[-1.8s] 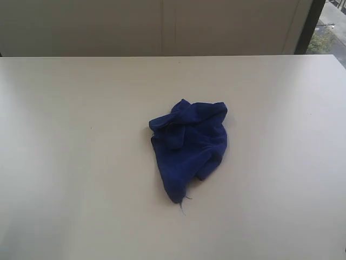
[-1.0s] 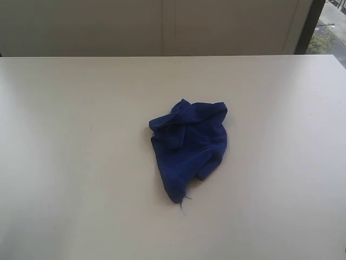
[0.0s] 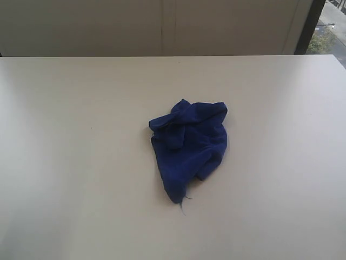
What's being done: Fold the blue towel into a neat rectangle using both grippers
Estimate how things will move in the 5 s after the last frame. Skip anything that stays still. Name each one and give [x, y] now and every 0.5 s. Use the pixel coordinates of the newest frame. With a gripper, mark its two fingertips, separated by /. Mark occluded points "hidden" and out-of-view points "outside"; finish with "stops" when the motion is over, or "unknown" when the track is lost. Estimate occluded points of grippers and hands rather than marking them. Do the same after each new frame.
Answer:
robot's right gripper: outside outside outside [279, 101]/[279, 101] [185, 126]/[185, 126] [167, 143]/[180, 139] [157, 146]/[175, 138] [168, 144]/[169, 144] [169, 128]/[169, 128] [159, 146]/[174, 138] [166, 146]/[166, 146]

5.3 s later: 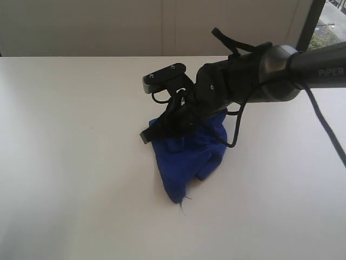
robot's right gripper: [164, 132]/[164, 132] [161, 138]/[169, 134] [163, 149]/[171, 145] [167, 150]/[168, 150] [164, 132]/[165, 132] [203, 121]/[204, 120] [218, 136]/[219, 135] [213, 127]/[214, 127] stops

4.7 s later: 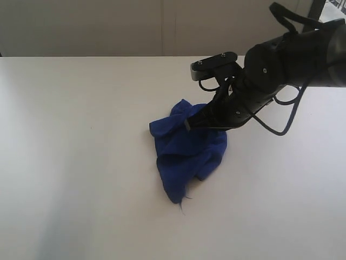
blue towel: [189, 144] [189, 144] [189, 144] [189, 144] [189, 144] [189, 142] [183, 137] [179, 135] stops
robot's left gripper: outside [51, 128]/[53, 129] [149, 114]/[150, 115] [153, 124]/[159, 138] [153, 131]/[158, 145] [163, 132]/[169, 147] [162, 126]/[163, 129] [160, 110]/[161, 113] [156, 108]/[164, 123] [154, 111]/[161, 125] [147, 108]/[155, 122]

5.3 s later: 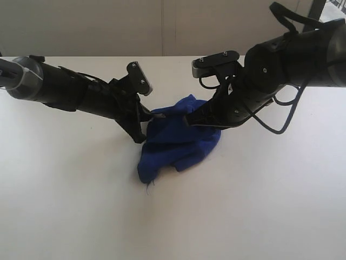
blue towel: [180, 136] [175, 125] [175, 134] [170, 144] [163, 153] [189, 209] [181, 211] [173, 187] [174, 179] [174, 172] [175, 164]
robot's left gripper: [150, 117]/[151, 119] [138, 71]/[139, 73] [109, 90]/[110, 91] [72, 116]/[74, 117] [36, 115]/[38, 116] outside outside [33, 125]/[34, 126] [44, 110]/[46, 110] [48, 115]/[49, 116] [56, 106]/[58, 107]
robot's right gripper: [211, 125]/[212, 124] [221, 107]/[222, 107] [247, 99]/[248, 98] [259, 124]/[260, 124] [282, 105]/[283, 105] outside outside [306, 96]/[307, 96] [298, 96]/[299, 95] [294, 99]/[295, 99] [296, 99]/[296, 99]

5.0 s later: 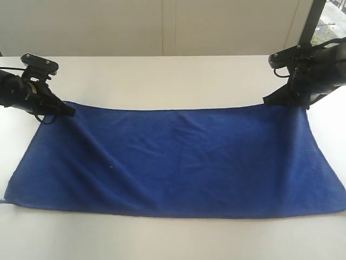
robot's left gripper: [56, 106]/[58, 106] [54, 108]/[56, 108] [46, 105]/[64, 110] [41, 97]/[53, 100] [60, 104]/[62, 104] [68, 116]/[70, 116] [66, 118]/[67, 118] [63, 121]/[64, 121] [62, 106]/[64, 107] [64, 109]/[66, 110] [54, 103]/[55, 104]
robot's right gripper: [296, 99]/[296, 99] [291, 100]/[292, 100] [289, 100]/[303, 96] [302, 87]/[303, 87] [290, 99]/[291, 99] [291, 110]/[291, 110] [293, 110]/[293, 110] [293, 110]/[293, 110] [293, 104]/[293, 104] [292, 104]/[292, 104] [300, 91]/[300, 91]

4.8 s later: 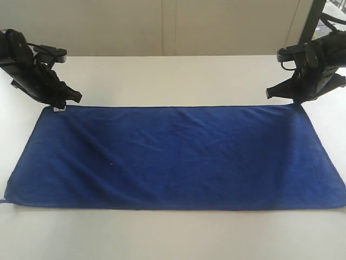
robot's left gripper: [63, 106]/[64, 107] [46, 141]/[48, 141] [31, 189]/[33, 190] [22, 201]/[24, 201] [27, 189]/[29, 189] [30, 197]/[32, 198] [23, 204]/[25, 205] [27, 178]/[29, 179] outside outside outside
robot's right gripper: [294, 103]/[294, 102] [297, 101]/[297, 101] [294, 112]/[294, 112] [294, 112]/[294, 112] [287, 113]/[287, 113] [273, 114]/[273, 114] [273, 114]/[273, 114] [276, 103]/[276, 103] [285, 100]/[285, 100] [304, 113]/[304, 113] [324, 128]/[324, 128]

